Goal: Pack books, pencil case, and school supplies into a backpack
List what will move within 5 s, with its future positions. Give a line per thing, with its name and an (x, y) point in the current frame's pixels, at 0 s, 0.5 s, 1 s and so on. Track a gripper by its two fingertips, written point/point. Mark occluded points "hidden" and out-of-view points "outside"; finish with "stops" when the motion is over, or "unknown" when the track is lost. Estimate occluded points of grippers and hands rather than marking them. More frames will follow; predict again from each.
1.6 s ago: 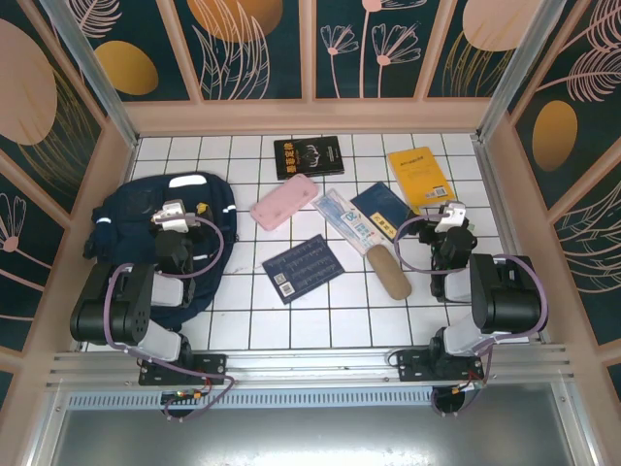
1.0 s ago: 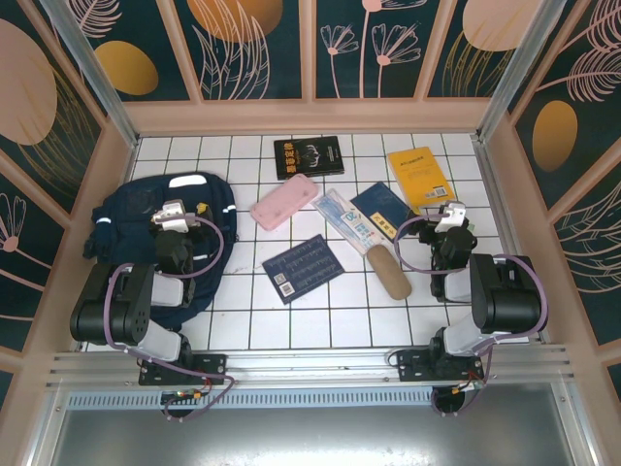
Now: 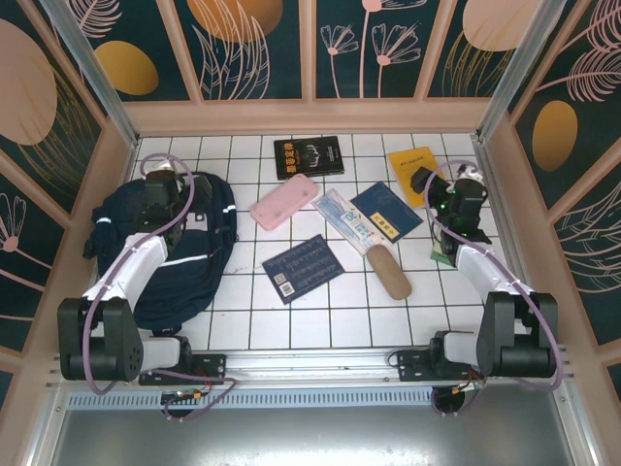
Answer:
navy backpack: (163, 248) (163, 248) (172, 244) (194, 235) (219, 229) (219, 228) (219, 227) (219, 225) (216, 216) stops
pink pencil case: (284, 202) (284, 202) (288, 203) (296, 205) (320, 206) stops
robot's left gripper: (156, 196)/(182, 182) (184, 211)/(207, 203) (196, 189)/(205, 187) (241, 185)/(242, 185) (268, 191)/(279, 192) (223, 206)/(240, 201) (214, 258)/(227, 247) (199, 267)/(213, 257) (177, 245)/(193, 238) (188, 238)/(206, 231) (191, 236)/(209, 229)
robot's right gripper: (424, 171)/(452, 185) (354, 193)/(383, 198) (340, 201)/(371, 204) (343, 200)/(373, 203) (344, 200)/(375, 203) (317, 189)/(335, 190) (292, 199)/(306, 201) (301, 203)/(301, 203) (297, 211)/(302, 211) (284, 222)/(299, 224) (281, 229)/(288, 231)

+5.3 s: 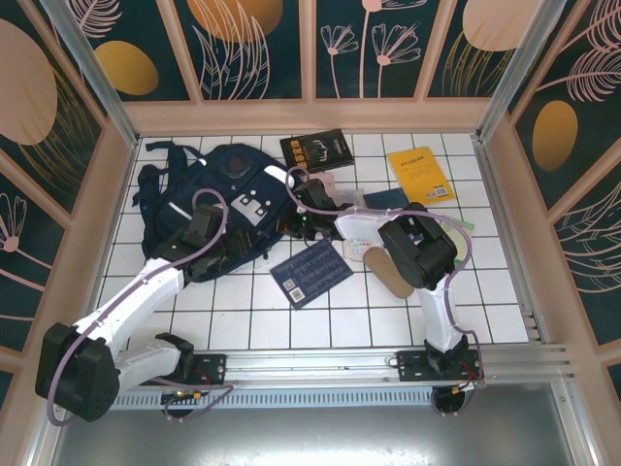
navy backpack: (215, 212) (213, 207) (213, 200) (213, 193) (214, 187) (215, 182) (217, 180) (225, 180) (238, 182) (260, 185) (272, 187)
robot's left gripper: (213, 238)/(227, 234) (246, 255)/(256, 253) (218, 243)/(229, 239) (212, 234)/(220, 231) (225, 233)/(237, 230) (234, 229)/(246, 227) (243, 223)/(244, 223) (223, 226)/(223, 226) (186, 241)/(186, 241) (222, 235)/(222, 235) (249, 236)/(250, 236)
robot's right gripper: (280, 225)/(280, 225) (274, 214)/(274, 214) (272, 210)/(273, 210) (275, 212)/(275, 212) (276, 210)/(276, 210) (276, 211)/(276, 211) (279, 208)/(279, 208) (280, 204)/(280, 204) (300, 193)/(300, 193) (316, 174)/(333, 180) (303, 213)/(320, 220)

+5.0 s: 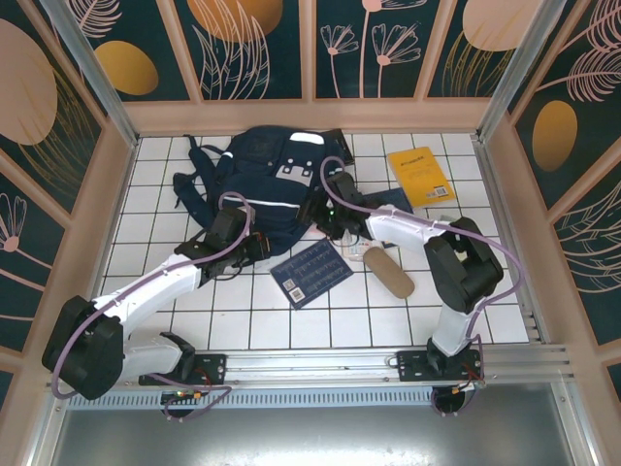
navy backpack: (272, 187) (270, 190) (271, 191) (272, 192) (273, 192) (276, 195) (276, 195) (277, 194) (279, 192) (278, 189) (225, 192)
robot's left gripper: (249, 236)/(250, 236) (240, 238)/(240, 238) (201, 233)/(201, 233) (218, 224)/(219, 224) (266, 231)/(267, 230) (284, 231)/(285, 231) (284, 232)/(284, 231) (258, 225)/(258, 225) (213, 223)/(213, 223) (206, 214)/(207, 214) (165, 226)/(166, 226)
robot's right gripper: (303, 214)/(320, 221) (294, 224)/(294, 224) (312, 211)/(313, 211) (331, 194)/(331, 194) (347, 163)/(363, 168) (338, 199)/(357, 207) (327, 227)/(334, 231) (332, 220)/(333, 221) (343, 213)/(343, 213) (336, 210)/(336, 211) (301, 197)/(302, 197)

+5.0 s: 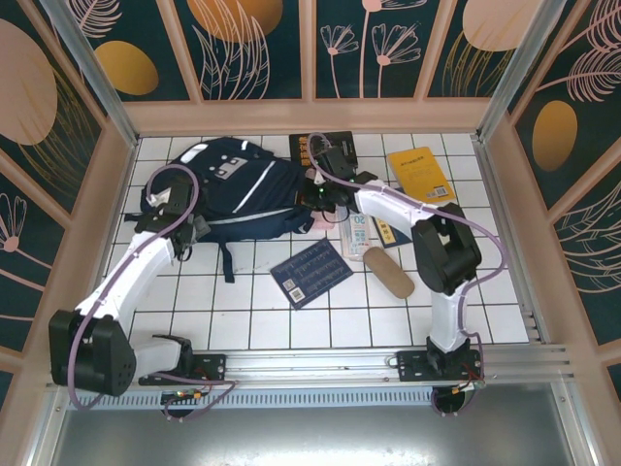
navy backpack: (225, 192) (222, 197) (220, 201) (217, 205) stops
yellow book: (420, 179) (420, 179) (420, 179) (420, 179) (420, 179) (418, 180) (418, 180) (417, 180) (408, 180) (396, 182) (393, 183)
clear stationery set package: (354, 225) (354, 225) (354, 225) (354, 225) (354, 225) (349, 225) (340, 227) (334, 228) (333, 228) (327, 229) (325, 229)
blue book with yellow label: (394, 217) (394, 217) (394, 217) (394, 217) (392, 218) (383, 219) (375, 224) (370, 226) (369, 226) (363, 225) (361, 225)
dark blue notebook with QR codes: (311, 273) (311, 273) (311, 273) (311, 273) (311, 273) (308, 275) (298, 280) (292, 283) (292, 283) (287, 287) (286, 287)
robot's left gripper: (165, 226)/(166, 225) (167, 250)/(174, 245) (178, 223)/(204, 208) (231, 193)/(263, 180) (240, 189)/(273, 178) (281, 175)/(307, 167) (311, 164)/(333, 158) (317, 170)/(339, 164) (326, 169)/(344, 164) (336, 170)/(350, 166) (348, 174)/(357, 171)
robot's right gripper: (302, 197)/(302, 197) (294, 200)/(300, 201) (335, 181)/(357, 185) (404, 171)/(425, 181) (408, 178)/(425, 188) (368, 192)/(385, 201) (387, 181)/(407, 191) (437, 162)/(456, 175) (427, 175)/(444, 187) (397, 190)/(415, 201) (405, 188)/(419, 198)

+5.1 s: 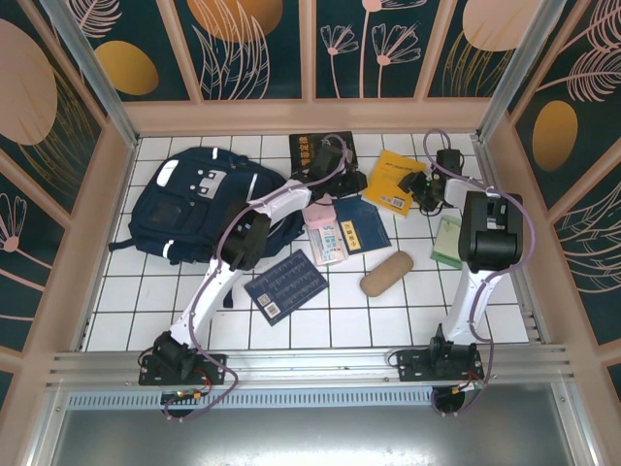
navy backpack: (214, 205) (214, 205) (213, 205) (213, 205) (213, 205) (213, 205) (213, 205) (213, 205) (212, 205) (216, 202) (226, 195)
yellow book: (393, 183) (388, 176) (384, 170) (381, 167) (381, 165) (389, 161) (391, 153) (373, 160) (361, 165) (353, 171) (319, 176)
robot's left gripper: (350, 177)/(358, 175) (352, 177)/(356, 176) (350, 177)/(354, 176) (350, 178)/(354, 176) (353, 180)/(357, 179) (351, 181)/(361, 178) (323, 150)/(337, 146) (271, 173)/(289, 171) (231, 204)/(249, 208) (240, 204)/(241, 204) (225, 152)/(226, 152)
robot's right gripper: (404, 187)/(417, 197) (404, 180)/(412, 189) (403, 163)/(410, 170) (404, 167)/(409, 171) (387, 169)/(392, 173) (394, 175)/(396, 177) (407, 150)/(410, 152) (384, 170)/(387, 172) (370, 176)/(372, 177) (365, 181)/(367, 182) (334, 183)/(336, 184)

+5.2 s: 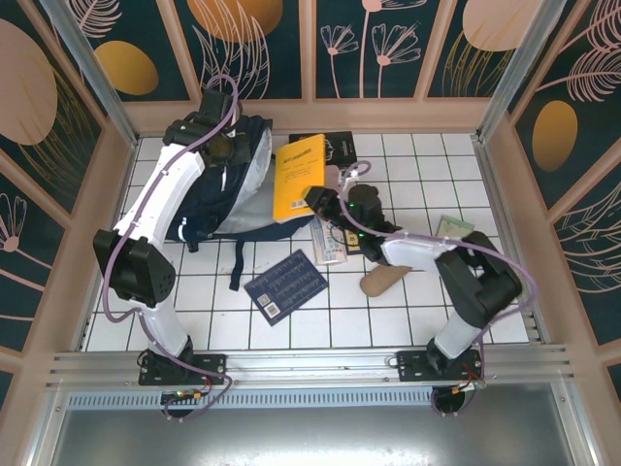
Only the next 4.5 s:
navy backpack: (230, 191) (232, 189) (233, 186) (232, 183) (230, 183) (230, 185) (231, 186) (224, 191) (211, 197) (206, 200)
yellow book: (299, 178) (245, 189) hidden hidden hidden (218, 186) (217, 187) (213, 191) hidden hidden
robot's left gripper: (221, 148)/(221, 148) (224, 146)/(225, 146) (228, 144)/(228, 144) (220, 138)/(221, 138) (212, 139)/(213, 139) (213, 141)/(214, 141) (215, 144)/(216, 144) (211, 148)/(212, 148) (207, 169)/(208, 169) (214, 176)/(228, 172)
robot's right gripper: (308, 188)/(310, 190) (260, 183)/(262, 186) (228, 185)/(230, 187) (216, 184)/(225, 195) (231, 180)/(245, 195) (239, 192)/(254, 200) (238, 203)/(239, 203) (230, 204)/(236, 208) (277, 184)/(286, 186) (334, 174)/(344, 177)

